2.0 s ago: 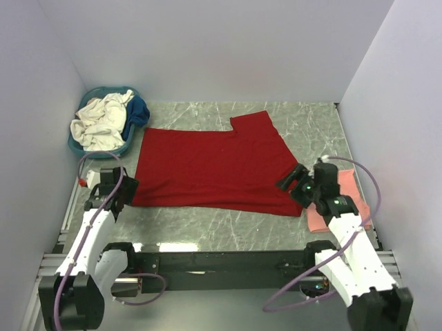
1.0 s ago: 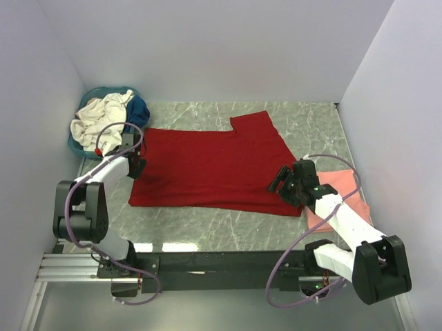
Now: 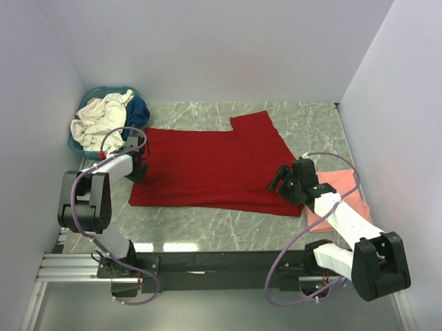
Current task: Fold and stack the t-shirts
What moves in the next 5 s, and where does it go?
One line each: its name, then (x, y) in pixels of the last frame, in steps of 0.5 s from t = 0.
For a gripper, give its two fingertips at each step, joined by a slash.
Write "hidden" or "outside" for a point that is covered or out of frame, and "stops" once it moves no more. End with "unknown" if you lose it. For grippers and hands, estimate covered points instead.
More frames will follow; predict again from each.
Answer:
robot's left gripper: (139, 180)/(140, 178) (136, 174)/(136, 174) (131, 171)/(131, 171) (131, 171)/(136, 163) (126, 200)/(131, 189) (133, 201)/(137, 193) (135, 197)/(137, 194) (134, 197)/(134, 196) (128, 198)/(129, 198) (124, 198)/(130, 186) (161, 177)/(169, 170)
robot's right gripper: (267, 187)/(282, 196) (268, 188)/(282, 196) (268, 188)/(282, 196) (268, 180)/(283, 188) (271, 188)/(285, 197) (273, 203)/(285, 214) (280, 208)/(290, 218) (290, 208)/(290, 208) (293, 206)/(293, 206) (283, 199)/(294, 208) (276, 175)/(289, 181)

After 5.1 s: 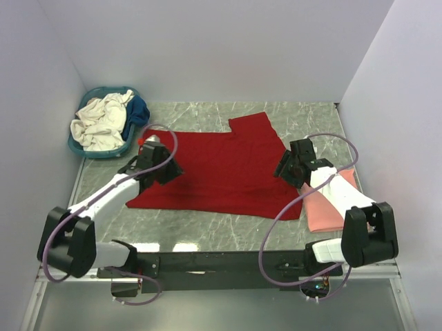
robot's left gripper: (175, 177)/(184, 171) (214, 185)/(223, 183) (221, 189)/(230, 188) (225, 187)/(234, 186) (235, 177)/(244, 176) (244, 185)/(252, 186) (248, 187)/(254, 188) (251, 187)/(251, 187) (252, 182)/(252, 182) (254, 176)/(254, 176) (253, 175)/(253, 175)
robot's right gripper: (275, 176)/(288, 182) (275, 179)/(286, 185) (278, 189)/(278, 189) (271, 208)/(271, 208) (269, 212)/(270, 212) (270, 211)/(272, 212) (270, 210)/(272, 211) (271, 207)/(273, 208) (273, 196)/(281, 200) (278, 192)/(285, 197) (281, 192)/(288, 196)

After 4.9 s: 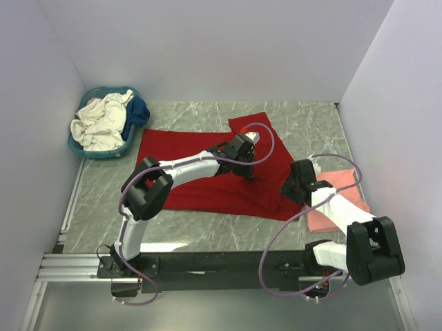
robot's left gripper: (253, 175)/(253, 175) (253, 176)/(253, 176) (253, 174)/(253, 174) (248, 170)/(248, 170) (246, 167)/(246, 167) (243, 165)/(243, 165) (224, 157)/(231, 156) (167, 122)/(172, 119) (153, 124)/(159, 121) (146, 130)/(152, 128) (147, 130)/(151, 128)
robot's right gripper: (281, 192)/(288, 196) (279, 191)/(285, 194) (280, 187)/(280, 187) (281, 167)/(281, 167) (282, 161)/(282, 161) (281, 160)/(281, 160) (274, 151)/(285, 157) (263, 120)/(272, 125) (264, 107)/(272, 112) (261, 112)/(270, 117) (263, 113)/(272, 119)

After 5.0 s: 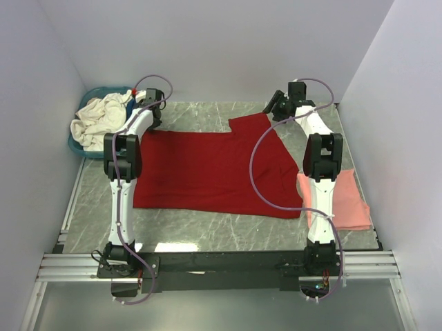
robot's left gripper: (147, 130)/(151, 128) (149, 129)/(149, 129) (153, 130)/(153, 130) (154, 129)/(154, 129) (156, 129)/(156, 129) (154, 128)/(154, 128) (150, 117)/(150, 117) (149, 114)/(149, 114) (145, 118)/(145, 118) (142, 131)/(142, 131) (143, 144)/(143, 144)
robot's right gripper: (263, 113)/(272, 119) (262, 117)/(271, 123) (264, 119)/(270, 124) (263, 121)/(266, 124) (262, 124)/(262, 124) (272, 116)/(272, 116) (274, 110)/(274, 110) (278, 114)/(278, 114) (279, 142)/(279, 142) (279, 154)/(279, 154) (282, 166)/(282, 166)

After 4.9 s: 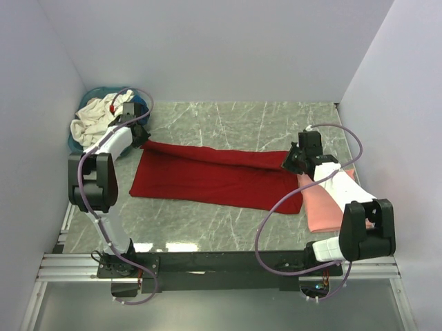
robot's left gripper: (143, 142)/(143, 142) (143, 152)/(143, 152) (140, 156)/(140, 156) (139, 168)/(142, 164) (143, 156)/(150, 148) (154, 155)/(163, 149) (153, 157)/(163, 152) (153, 159)/(163, 154) (155, 159)/(165, 154) (185, 168)/(193, 166) (230, 179)/(238, 179)
robot's right gripper: (282, 166)/(282, 166) (282, 173)/(282, 173) (281, 175)/(281, 175) (279, 180)/(281, 182) (268, 163)/(276, 166) (250, 158)/(259, 160) (251, 163)/(251, 163) (242, 174)/(242, 174) (236, 187)/(236, 187) (245, 177)/(252, 178) (275, 173)/(282, 176)

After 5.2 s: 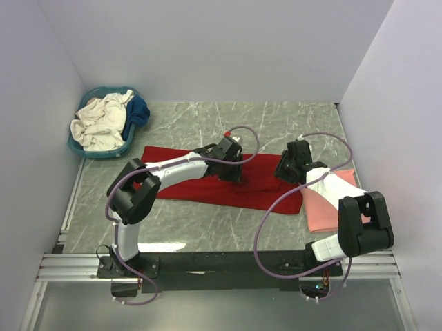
robot's left gripper: (233, 180)/(241, 181) (234, 184)/(241, 185) (237, 186)/(237, 186) (236, 186)/(236, 186) (235, 186)/(235, 186) (235, 186)/(235, 186) (235, 186)/(235, 186) (235, 186)/(235, 186) (235, 182)/(235, 182) stops
robot's right gripper: (274, 174)/(281, 177) (274, 177)/(278, 179) (275, 179)/(280, 181) (275, 179)/(279, 181) (278, 182)/(278, 182) (278, 184)/(283, 187) (277, 185)/(281, 187) (277, 184)/(278, 184) (282, 178)/(282, 178) (281, 193)/(282, 194) (278, 182)/(283, 185)

